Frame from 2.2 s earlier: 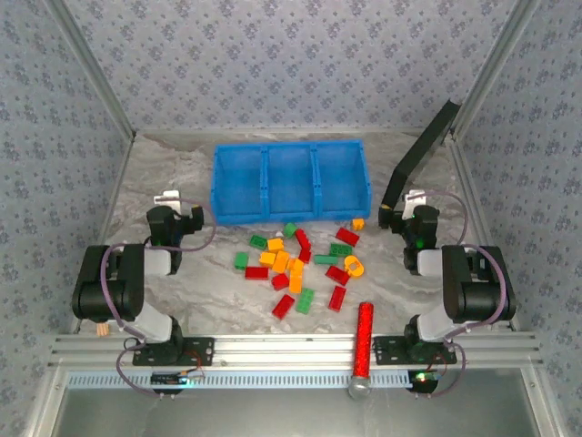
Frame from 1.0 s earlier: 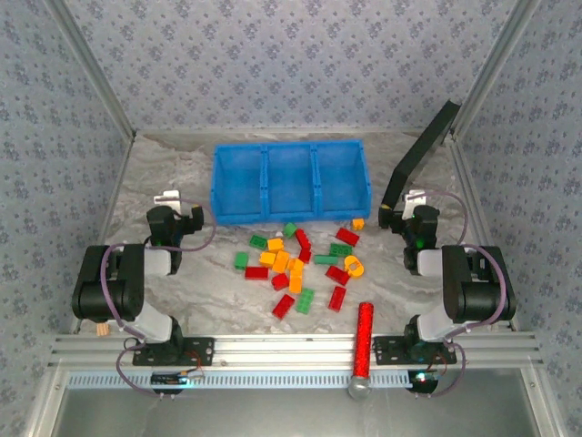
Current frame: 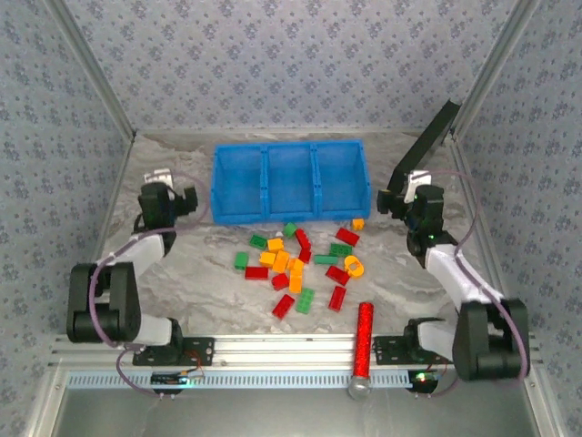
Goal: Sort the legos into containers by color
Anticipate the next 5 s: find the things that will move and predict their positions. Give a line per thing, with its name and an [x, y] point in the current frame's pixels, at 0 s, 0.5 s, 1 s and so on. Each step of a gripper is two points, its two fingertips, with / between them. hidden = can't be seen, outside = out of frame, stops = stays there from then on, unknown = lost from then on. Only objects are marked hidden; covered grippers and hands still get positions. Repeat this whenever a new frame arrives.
round yellow lego: [354, 266] [354, 266] [354, 266] [355, 266] [356, 262] [347, 220] [340, 195] [339, 196] stops
robot's left gripper: [156, 196]/[187, 190] [162, 169]/[196, 168] [174, 189]/[208, 192] [178, 199]/[212, 202] [179, 203]/[213, 206] [201, 235]/[232, 236] [206, 251]/[237, 250] [211, 251]/[242, 250] [217, 253]/[248, 254] [223, 257]/[251, 258] [229, 261]/[246, 262]
robot's right gripper: [386, 192]/[418, 193] [353, 241]/[379, 244] [345, 263]/[370, 266] [345, 266]/[363, 268] [351, 260]/[364, 262] [340, 201]/[353, 201] [329, 183]/[341, 183] [333, 189]/[344, 190] [329, 190]/[346, 190] [328, 183]/[346, 183] [322, 190]/[344, 189]

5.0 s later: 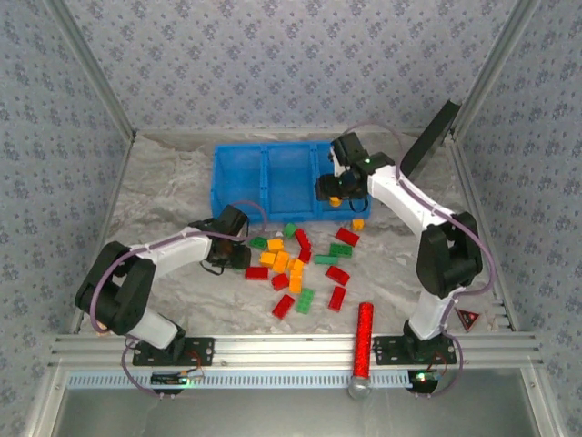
small green lego: hidden [236, 261] hidden hidden hidden hidden hidden [241, 198] stops
long red lego: [337, 298] [337, 298] [337, 298] [337, 298] [337, 298] [330, 282] [318, 255] [307, 228] [294, 210] [287, 203] [286, 202]
robot's left gripper: [229, 261]/[245, 262] [229, 261]/[239, 262] [236, 211]/[247, 212] [230, 190]/[240, 191] [235, 197]/[244, 197] [234, 195]/[247, 195] [228, 181]/[248, 181] [209, 163]/[235, 165] [200, 206]/[227, 207] [203, 239]/[228, 237] [212, 260]/[237, 261]
robot's right gripper: [322, 194]/[344, 192] [331, 234]/[354, 235] [326, 267]/[350, 272] [327, 282]/[353, 288] [328, 289]/[352, 295] [325, 296]/[346, 300] [326, 298]/[338, 300] [306, 254]/[316, 253] [282, 208]/[292, 206] [283, 198]/[292, 196] [281, 201]/[292, 197]

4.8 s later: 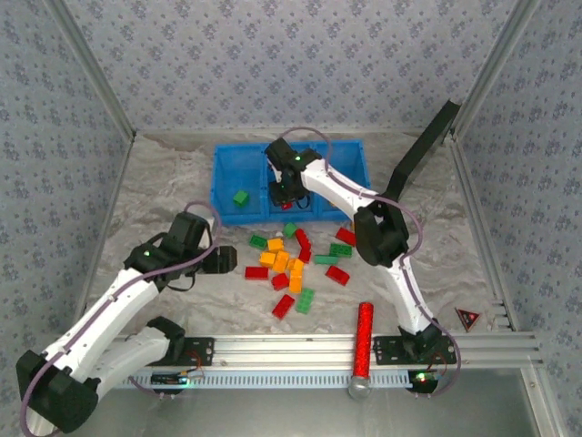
long red lego: [256, 272] [256, 272] hidden hidden [257, 273] hidden hidden hidden hidden [292, 187] [291, 187]
robot's left gripper: [207, 258]/[232, 257] [221, 262]/[246, 267] [238, 268]/[266, 272] [240, 272]/[268, 275] [242, 271]/[270, 273] [245, 272]/[266, 273] [251, 247]/[271, 248] [269, 192]/[289, 195] [284, 175]/[302, 178] [282, 183]/[299, 186] [281, 186]/[303, 188]
robot's right gripper: [280, 200]/[289, 197] [280, 200]/[293, 197] [281, 193]/[296, 188] [301, 207]/[318, 200] [316, 213]/[334, 206] [332, 216]/[351, 211] [354, 217]/[375, 215] [356, 229]/[378, 229] [359, 225]/[382, 224] [355, 229]/[377, 228] [349, 225]/[370, 222]

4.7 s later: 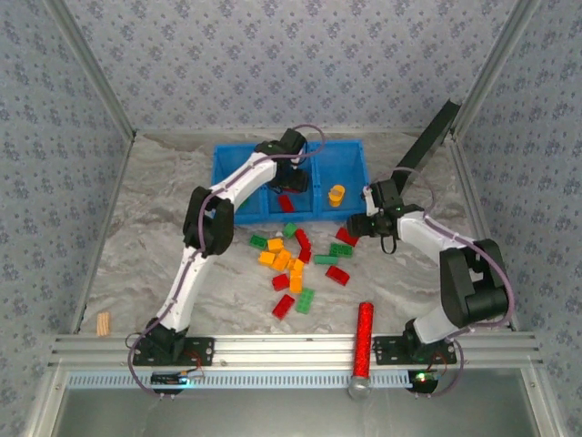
blue three-compartment bin: [290, 181] [288, 180] [286, 179] [282, 177] [283, 182] [285, 184] [286, 182] [283, 185] [280, 184] [279, 182] [276, 180]
robot's left gripper: [282, 185]/[299, 187] [280, 185]/[303, 187] [279, 182]/[303, 184] [276, 175]/[302, 177] [278, 185]/[303, 185] [278, 186]/[304, 185] [278, 183]/[305, 183] [276, 183]/[302, 181] [274, 183]/[299, 178] [275, 178]/[299, 172] [292, 151]/[297, 140]
robot's right gripper: [353, 228]/[375, 226] [348, 225]/[368, 223] [347, 221]/[364, 220] [343, 223]/[363, 222] [346, 226]/[363, 225] [338, 207]/[357, 206] [309, 205]/[328, 203] [308, 203]/[318, 202] [308, 201]/[317, 200] [307, 195]/[314, 194] [303, 196]/[310, 196]

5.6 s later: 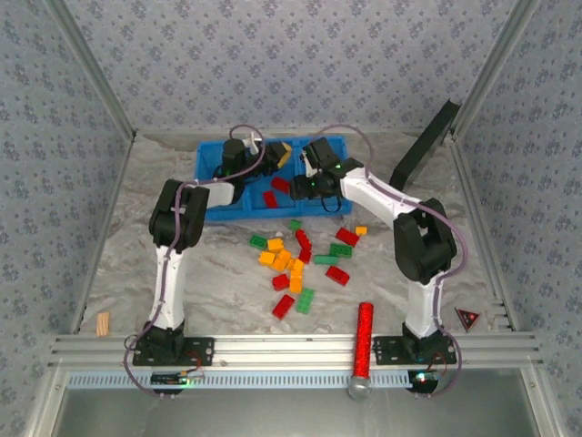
small yellow lego: [361, 230] [361, 230] [361, 230] hidden [361, 230] [361, 230] [362, 230] hidden hidden [309, 189] [307, 197]
robot's left gripper: [288, 154]/[289, 149] [282, 156]/[283, 153] [272, 151]/[280, 143] [267, 149]/[278, 145] [247, 131]/[262, 133] [223, 170]/[243, 175] [221, 178]/[241, 182] [217, 216]/[237, 218] [234, 252]/[254, 253] [237, 250]/[259, 251] [245, 241]/[266, 244]
robot's right gripper: [295, 192]/[312, 190] [292, 183]/[311, 181] [316, 194]/[337, 192] [358, 222]/[380, 226] [356, 223]/[376, 229] [354, 222]/[372, 228] [356, 226]/[366, 228] [350, 182]/[359, 183] [309, 169]/[318, 168] [304, 178]/[316, 175] [303, 179]/[318, 176]

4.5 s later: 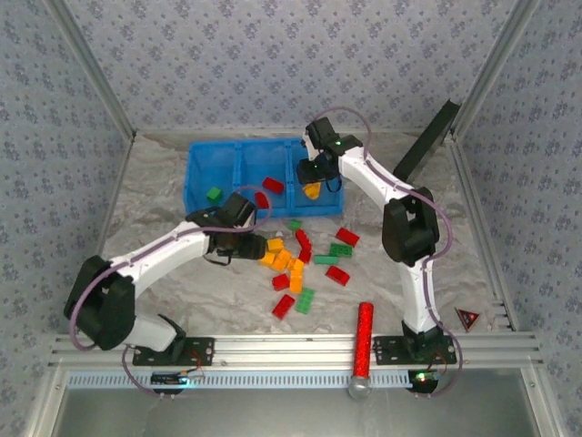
dark green lego: hidden hidden hidden hidden [249, 238] hidden [219, 189] [224, 189] [230, 190] stops
square yellow lego: [266, 259] [266, 259] [266, 259] [266, 259] [266, 259] [266, 259] [266, 259] hidden hidden hidden [314, 184]
robot's left gripper: [237, 250]/[259, 251] [245, 241]/[266, 245] [249, 240]/[269, 244] [252, 240]/[266, 243] [239, 226]/[253, 226] [215, 186]/[229, 185] [212, 187]/[225, 184] [210, 187]/[228, 182] [213, 176]/[231, 168] [206, 153]/[224, 145] [200, 200]/[223, 200]
robot's right gripper: [303, 178]/[316, 175] [304, 179]/[318, 176] [312, 187]/[328, 185] [314, 190]/[330, 187] [292, 231]/[307, 219] [267, 247]/[277, 231] [260, 259]/[267, 241] [262, 261]/[268, 244] [263, 264]/[267, 252] [263, 257]/[266, 249] [297, 188]/[303, 184]

